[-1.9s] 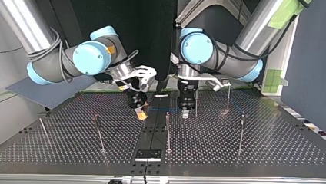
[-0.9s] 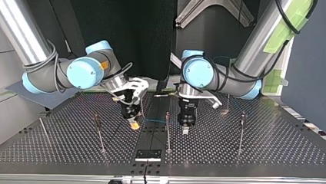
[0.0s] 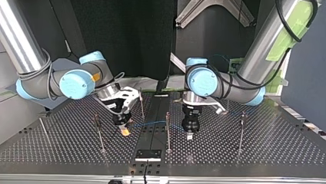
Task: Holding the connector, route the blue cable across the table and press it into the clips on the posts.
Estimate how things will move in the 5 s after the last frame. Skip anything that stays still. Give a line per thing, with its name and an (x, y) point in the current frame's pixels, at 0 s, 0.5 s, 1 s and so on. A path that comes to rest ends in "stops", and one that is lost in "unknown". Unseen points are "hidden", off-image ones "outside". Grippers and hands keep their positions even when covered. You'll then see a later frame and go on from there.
blue cable: (203, 107) (200, 105) (198, 103) (195, 102) (192, 101) stops
small cable connector: (129, 126) (127, 128) (124, 129) (122, 128) (119, 128) stops
robot's left gripper: (190, 138) (190, 132) (187, 120) (186, 107) (176, 103) (155, 102) (147, 109) (149, 120) (149, 124) (146, 127) (149, 127)
robot's right gripper: (129, 128) (128, 128) (124, 130) (122, 129) (117, 129) stops

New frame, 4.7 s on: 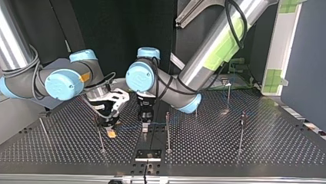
blue cable: (190, 101) (190, 101) (191, 100) (192, 99) (192, 98) (193, 95) (193, 93) (192, 93) (191, 95) (190, 96) (189, 97)
small cable connector: (116, 129) (116, 128) (118, 122) (119, 114) (120, 106) (122, 99) (124, 90) (123, 85) (120, 86) (116, 87) (115, 88)
robot's left gripper: (146, 127) (149, 127) (154, 122) (157, 115) (157, 107) (154, 95) (154, 86) (156, 77) (152, 85) (155, 90) (155, 93)
robot's right gripper: (115, 129) (116, 129) (118, 126) (122, 115) (120, 106) (121, 99) (123, 91) (124, 82) (121, 84) (116, 87) (114, 88)

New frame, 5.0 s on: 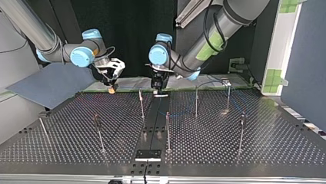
small cable connector: (115, 88) (115, 91) (116, 90) (113, 93) (110, 96) (107, 99) stops
robot's left gripper: (155, 93) (154, 102) (156, 92) (153, 95) (152, 100) (152, 104) (156, 110) (157, 105) (155, 99) (152, 97) (150, 84)
robot's right gripper: (114, 88) (114, 91) (116, 90) (114, 93) (111, 97) (106, 100) (102, 103) (104, 102) (107, 102) stops

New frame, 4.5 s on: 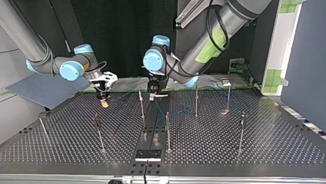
small cable connector: (108, 101) (106, 101) (103, 101) (101, 101) (101, 100) (100, 100) (99, 100) (100, 100) (101, 100) stops
robot's left gripper: (152, 97) (150, 84) (134, 80) (129, 76) (127, 79) (124, 93) (125, 92) (126, 95) (128, 96) (126, 96) (125, 97)
robot's right gripper: (108, 102) (108, 102) (105, 102) (100, 101) (100, 101) (100, 101) (99, 101) (100, 101) (102, 101) (102, 101) (100, 103)

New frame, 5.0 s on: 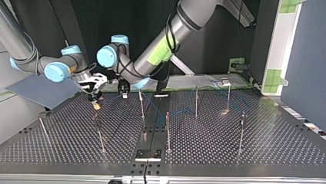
blue cable: (181, 100) (179, 101) (177, 101) (175, 102) (175, 102) (174, 102) (174, 103) stops
small cable connector: (100, 103) (92, 108) (83, 114) (76, 119) (76, 119) (75, 119) (73, 120) (71, 121) stops
robot's left gripper: (125, 97) (121, 100) (118, 104) (115, 108) (117, 111) (109, 103) (114, 113) (119, 120) (128, 127) (128, 119) (126, 116)
robot's right gripper: (100, 103) (90, 116) (79, 120) (76, 121) (75, 122) (74, 121) (74, 122) (71, 123) stops

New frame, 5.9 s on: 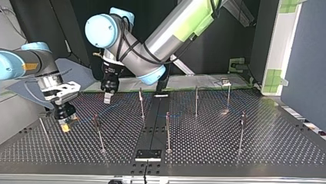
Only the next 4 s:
small cable connector: (72, 122) (75, 121) (79, 120) (79, 120) (78, 120) (77, 120) (73, 120) stops
robot's left gripper: (109, 99) (118, 101) (130, 98) (133, 88) (138, 82) (144, 75) (160, 74) (172, 70) (177, 62)
robot's right gripper: (72, 125) (74, 124) (79, 123) (78, 123) (77, 123) (77, 123) (73, 123) stops

